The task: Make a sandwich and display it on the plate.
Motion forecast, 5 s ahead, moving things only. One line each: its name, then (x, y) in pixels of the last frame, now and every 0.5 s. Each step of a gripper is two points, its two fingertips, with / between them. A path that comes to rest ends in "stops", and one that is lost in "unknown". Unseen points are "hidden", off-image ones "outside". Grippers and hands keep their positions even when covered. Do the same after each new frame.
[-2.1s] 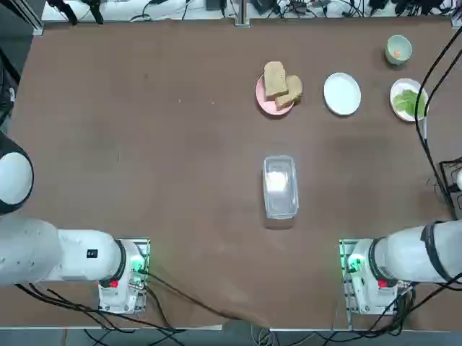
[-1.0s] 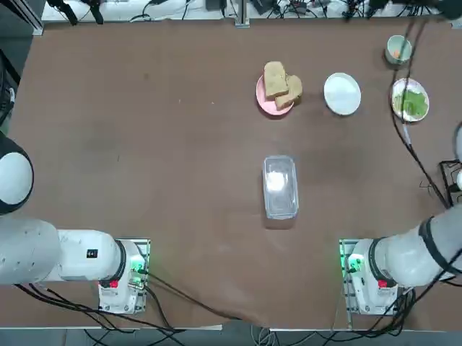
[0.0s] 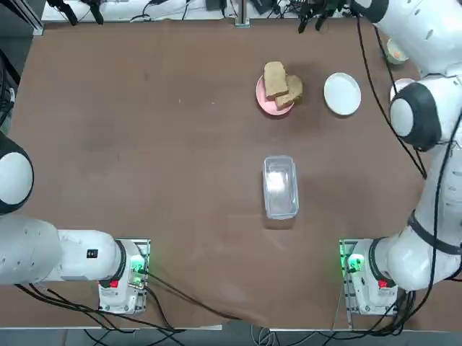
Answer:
right gripper: (300, 32)/(318, 30) (296, 40)/(311, 37) (291, 48)/(304, 44) (285, 59)/(297, 54) (277, 63)/(287, 59) (276, 66)/(285, 63) (276, 65)/(285, 63) (275, 66)/(283, 63) (274, 67)/(282, 64) (274, 67)/(281, 65) (275, 68)/(279, 67)

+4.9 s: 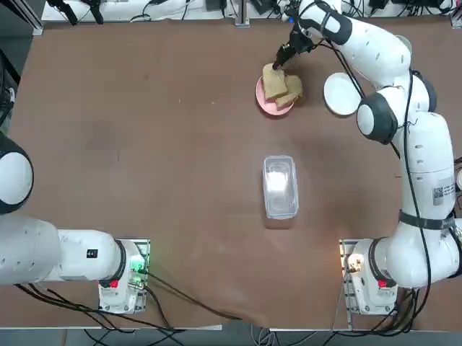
slice of bread: (274, 81) (274, 81) (274, 79) (274, 70) (281, 49) (312, 48) (333, 58) (343, 67) (350, 69) (349, 70) (345, 72)
right gripper: (274, 68)/(279, 67) (276, 68)/(279, 67) (274, 65)/(277, 64) (275, 53)/(278, 53) (286, 32)/(289, 32) (320, 31)/(323, 31) (342, 42)/(345, 44) (354, 53)/(357, 56) (362, 57)/(364, 60) (362, 60)/(363, 64) (359, 63)/(360, 67)

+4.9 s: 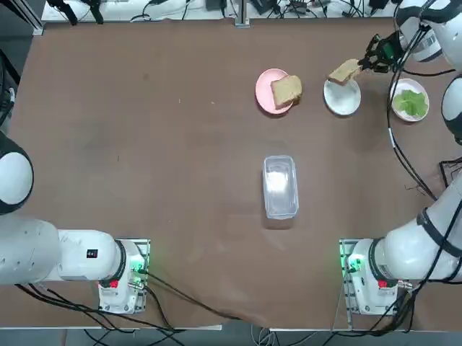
slice of bread: (345, 71) (344, 73) (343, 75) (343, 76) (344, 78) (344, 79) (344, 85) stops
right gripper: (359, 63)/(360, 66) (358, 64)/(360, 68) (357, 66)/(359, 70) (357, 68)/(359, 73) (357, 69)/(361, 76) (358, 70)/(362, 79) (366, 58)/(373, 75) (378, 50)/(388, 68) (387, 50)/(403, 58) (388, 53)/(404, 54) (386, 56)/(398, 55)

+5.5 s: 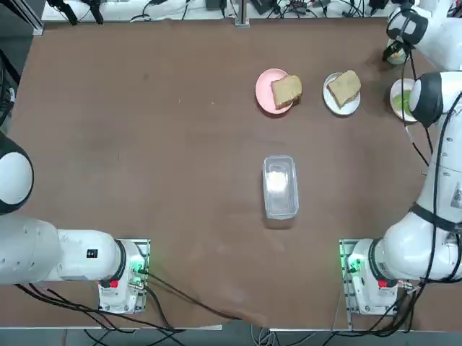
pale green cup: (398, 50) (399, 49) (406, 36) (392, 35) (364, 52) (345, 64) (341, 73) (344, 75) (344, 71) stops
pink diced ham: (396, 54) (397, 53) (405, 41) hidden hidden hidden hidden hidden hidden hidden (337, 85)
right gripper: (383, 60)/(392, 56) (386, 58)/(391, 55) (392, 43)/(395, 41) (380, 36)/(383, 34) (357, 46)/(359, 45) (340, 55)/(343, 55) (339, 63)/(342, 63) (344, 65)/(346, 66) (346, 61)/(349, 63) (349, 60)/(351, 63) (351, 60)/(353, 63)

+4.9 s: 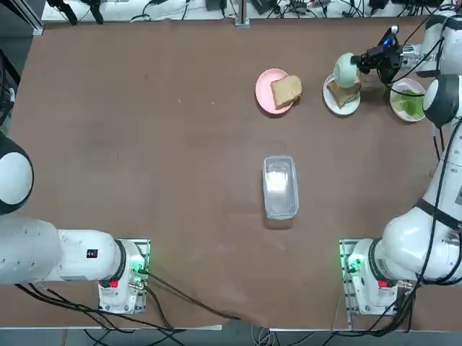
pale green cup: (345, 70) (348, 71) (351, 69) (353, 67) (355, 66) (359, 64) (369, 56) (378, 52) (390, 44) (406, 34) (404, 41)
right gripper: (351, 60)/(352, 63) (353, 61)/(355, 64) (357, 58)/(359, 61) (361, 55)/(362, 59) (364, 55)/(364, 59) (367, 52)/(368, 56) (375, 46)/(376, 48) (377, 44)/(379, 46) (382, 44)/(385, 44) (392, 43)/(395, 40) (391, 50)/(394, 48)

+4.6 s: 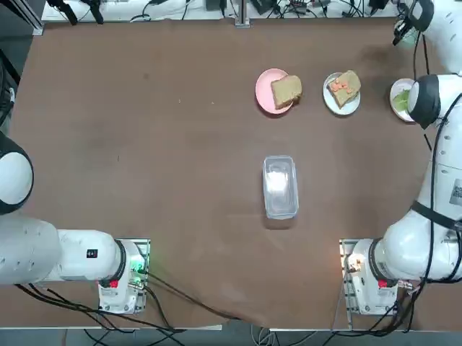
pale green cup: (407, 35) (404, 43) (402, 47) stops
right gripper: (393, 44)/(396, 41) (391, 53)/(393, 50) (389, 57)/(393, 53) (393, 54)/(402, 48) (397, 50)/(410, 42) (400, 53)/(416, 45) (401, 75)/(415, 71) (401, 96)/(414, 97) (404, 106)/(415, 108) (406, 112)/(416, 114) (410, 111)/(414, 113)

